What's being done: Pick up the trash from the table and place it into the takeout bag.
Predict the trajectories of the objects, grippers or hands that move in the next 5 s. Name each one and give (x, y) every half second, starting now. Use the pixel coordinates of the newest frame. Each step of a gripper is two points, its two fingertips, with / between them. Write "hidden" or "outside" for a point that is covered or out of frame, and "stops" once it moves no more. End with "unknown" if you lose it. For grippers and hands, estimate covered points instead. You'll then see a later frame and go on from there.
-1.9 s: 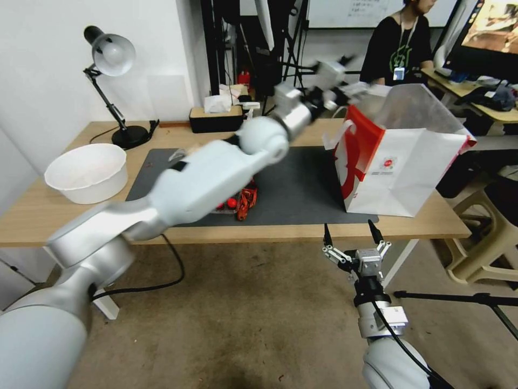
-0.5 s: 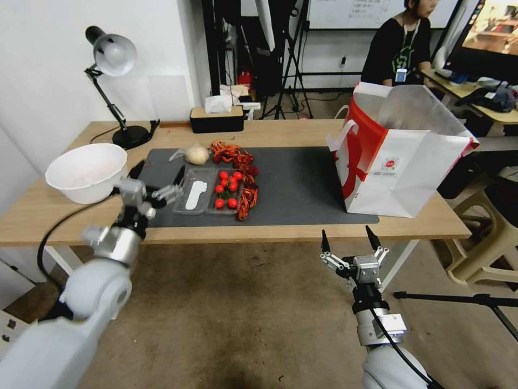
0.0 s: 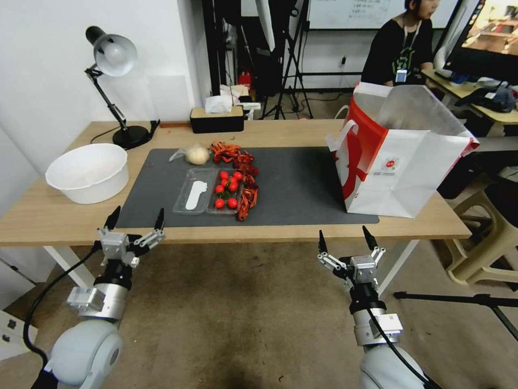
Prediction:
bun in clear plastic bag: (195, 154) (195, 154) (195, 154) (195, 154) (195, 154) (195, 154) (195, 154) (196, 153) (195, 152) (196, 144) (198, 131)
robot's left gripper: (122, 204)/(164, 207) (116, 220)/(158, 222) (132, 205)/(172, 209) (162, 175)/(196, 182) (172, 156)/(202, 159) (188, 155)/(216, 157) (181, 156)/(208, 157) (187, 155)/(213, 156) (189, 153)/(205, 154) (194, 152)/(197, 152) (204, 133)/(205, 133)

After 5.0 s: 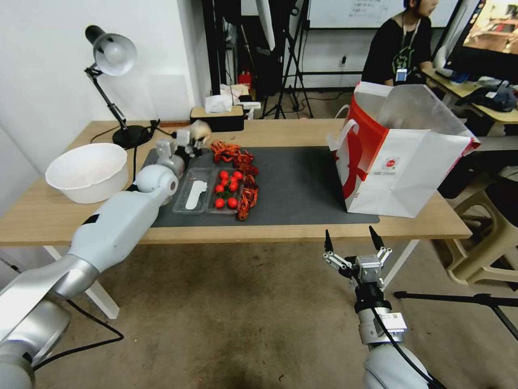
bun in clear plastic bag: (198, 131) (270, 97) (353, 84) (402, 92) (413, 100) hidden hidden hidden hidden hidden hidden
robot's left gripper: (204, 133)/(205, 133) (286, 96)/(288, 97) (357, 83)/(359, 84) (403, 95)/(405, 96) (404, 105)/(415, 110) (390, 100)/(419, 113) (371, 66)/(409, 76) (282, 71)/(314, 77) (222, 103)/(251, 109) (180, 142)/(212, 150) (151, 163)/(187, 168)

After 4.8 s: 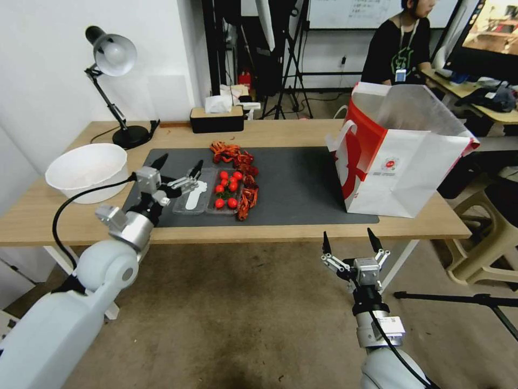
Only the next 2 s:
robot's left gripper: (164, 156)/(198, 162) (130, 181)/(169, 185) (111, 208)/(153, 209) (107, 217)/(149, 217) (106, 224)/(148, 224)

